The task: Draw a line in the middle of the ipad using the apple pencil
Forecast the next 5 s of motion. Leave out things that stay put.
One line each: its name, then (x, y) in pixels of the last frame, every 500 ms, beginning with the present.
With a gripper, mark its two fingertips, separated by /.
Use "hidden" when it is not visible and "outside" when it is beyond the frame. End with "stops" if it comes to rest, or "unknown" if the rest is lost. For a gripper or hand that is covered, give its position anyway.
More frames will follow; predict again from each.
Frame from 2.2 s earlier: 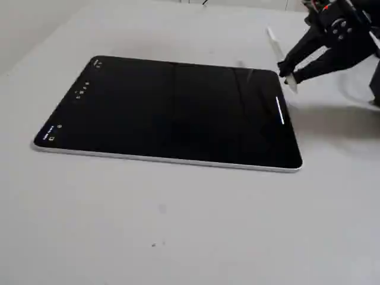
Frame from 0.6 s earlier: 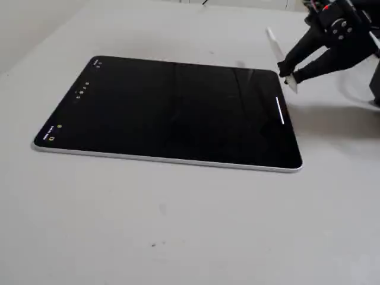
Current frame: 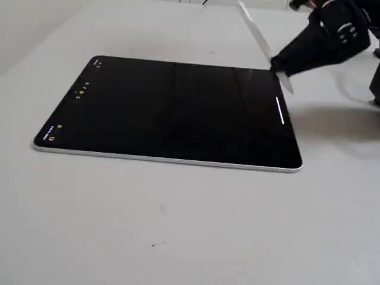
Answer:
white Apple Pencil: (267, 49) (242, 1) (169, 8) (131, 23) (126, 31) (122, 38) (122, 42) (138, 42) (161, 42) (182, 43) (186, 43)
black robot gripper: (273, 62)/(275, 71) (243, 13)/(237, 22) (175, 25)/(166, 34) (140, 43)/(132, 53) (136, 51)/(129, 62) (133, 59)/(126, 71) (134, 62)/(127, 75) (149, 64)/(141, 76) (172, 66)/(166, 78) (191, 67)/(185, 80) (195, 67)/(188, 80)

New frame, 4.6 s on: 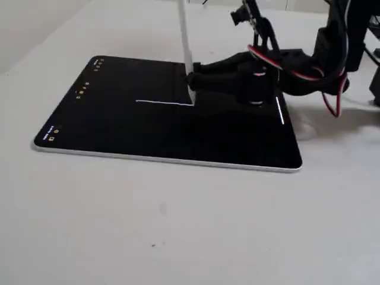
white Apple Pencil: (186, 43) (186, 43) (179, 20) (173, 1) hidden hidden (292, 24) (297, 61) (298, 66) stops
black robot gripper: (195, 67)/(188, 80) (195, 67)/(188, 80) (186, 35)/(178, 46) (179, 10)/(170, 18) outside outside (293, 33)/(301, 46) (298, 70)/(309, 81) (299, 75)/(309, 85) stops

